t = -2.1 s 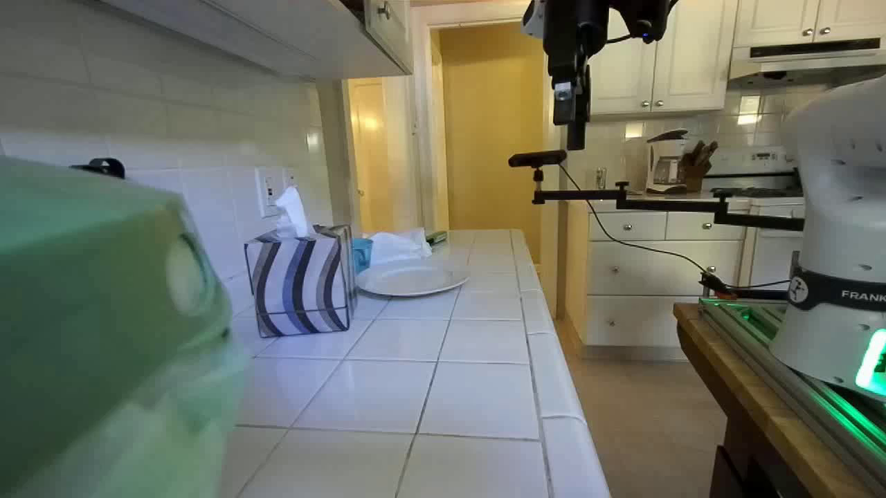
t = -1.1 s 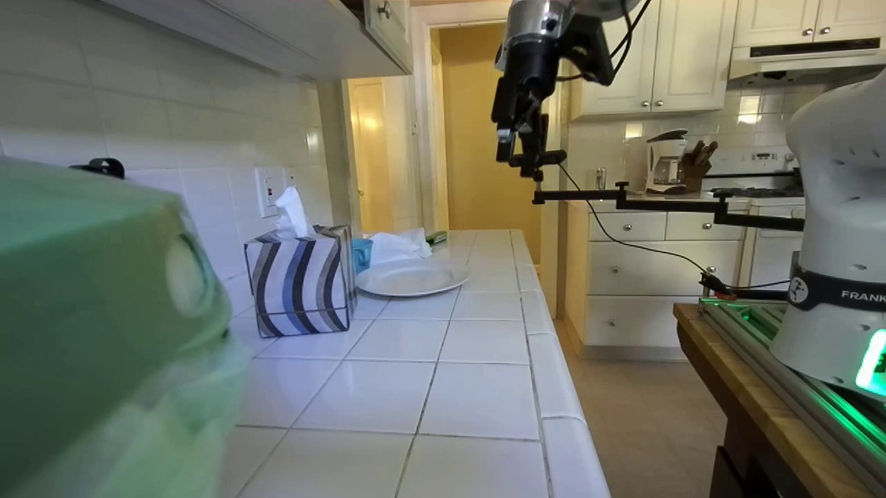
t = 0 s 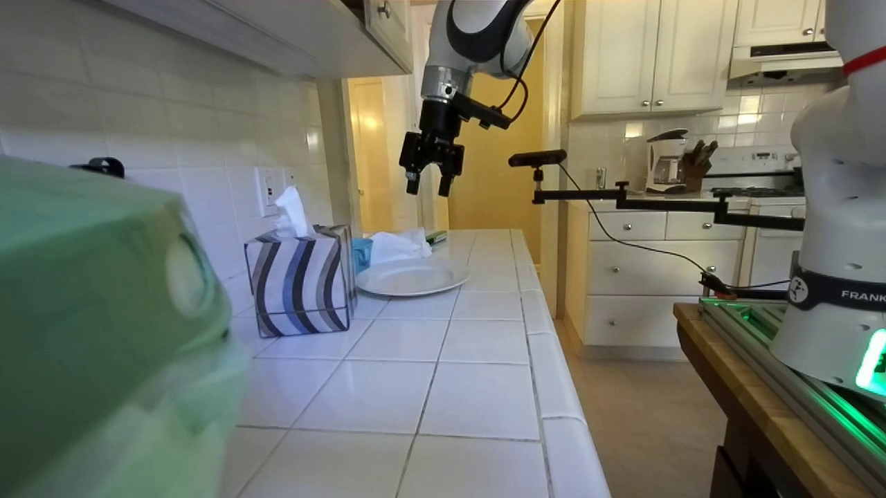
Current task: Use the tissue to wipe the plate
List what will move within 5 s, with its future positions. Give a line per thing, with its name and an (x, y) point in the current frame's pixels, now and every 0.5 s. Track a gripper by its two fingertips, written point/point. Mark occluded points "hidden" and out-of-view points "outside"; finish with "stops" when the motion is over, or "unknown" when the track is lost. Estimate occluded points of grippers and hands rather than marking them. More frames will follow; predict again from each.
white tissue: (400, 248) (400, 248) (400, 248) (400, 248) (399, 252) (410, 244) (426, 234) (419, 256) (416, 272) (410, 277) (404, 281)
gripper: (442, 196)/(414, 195) (433, 219)/(405, 222) (416, 227)/(389, 231) (404, 238)/(387, 242) (399, 247)/(398, 247) (402, 235)/(401, 235) (427, 209)/(427, 209) (418, 230)/(418, 230) (425, 261)/(425, 261) (417, 270)/(417, 270) (401, 278)/(401, 278)

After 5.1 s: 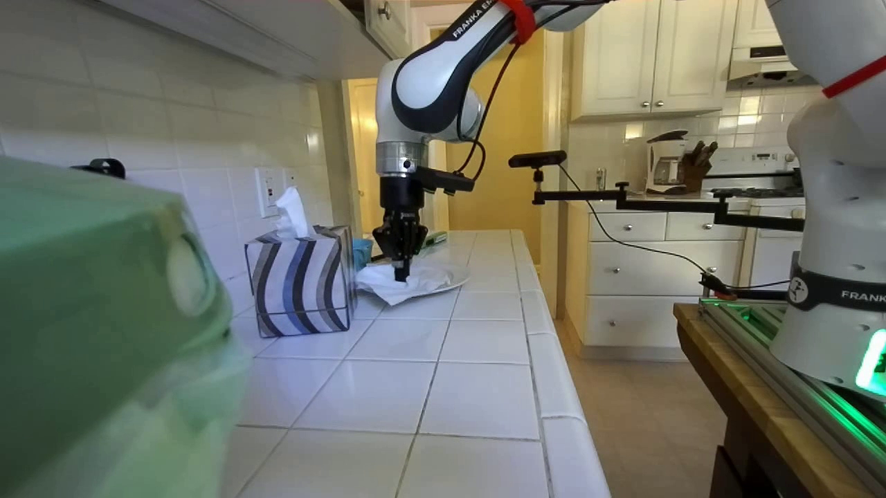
white tissue: (403, 282) (415, 278) (413, 273) (416, 274) (419, 276) (418, 277) (412, 280) (406, 283) (397, 284) (388, 284) (379, 284)
gripper: (404, 280)/(403, 280) (429, 268)/(429, 268) (422, 275)/(422, 275) (404, 282)/(404, 282) (424, 281)/(424, 281) (426, 274)/(425, 274) (401, 281)/(401, 281) (408, 285)/(408, 285) (430, 273)/(430, 273) (398, 268)/(398, 268) (388, 282)/(387, 282)

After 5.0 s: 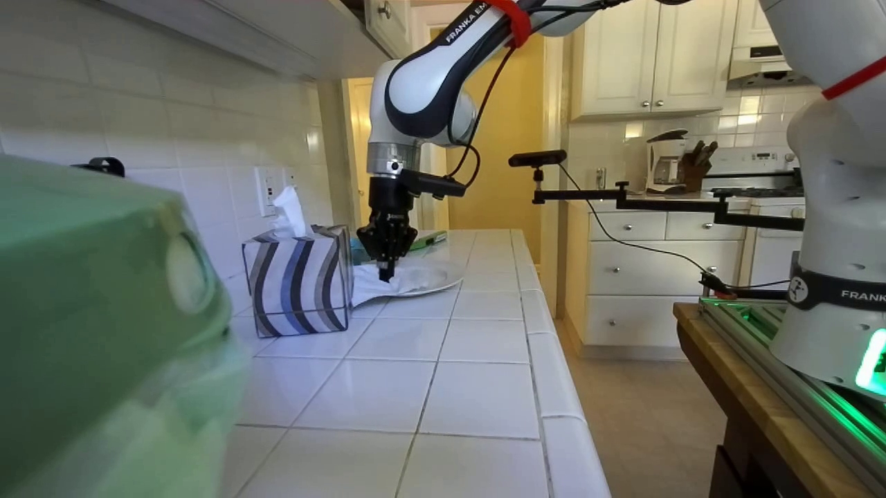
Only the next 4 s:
white tissue: (379, 284) (406, 282) (406, 275) (407, 269) (409, 264) (411, 259) stops
gripper: (388, 282)/(387, 282) (413, 282)/(413, 282) (417, 275)/(417, 275) (404, 281)/(404, 281) (408, 255)/(407, 255) (418, 242)/(418, 242) (422, 257)/(421, 257) (419, 242)/(406, 245) (440, 199)/(409, 204)

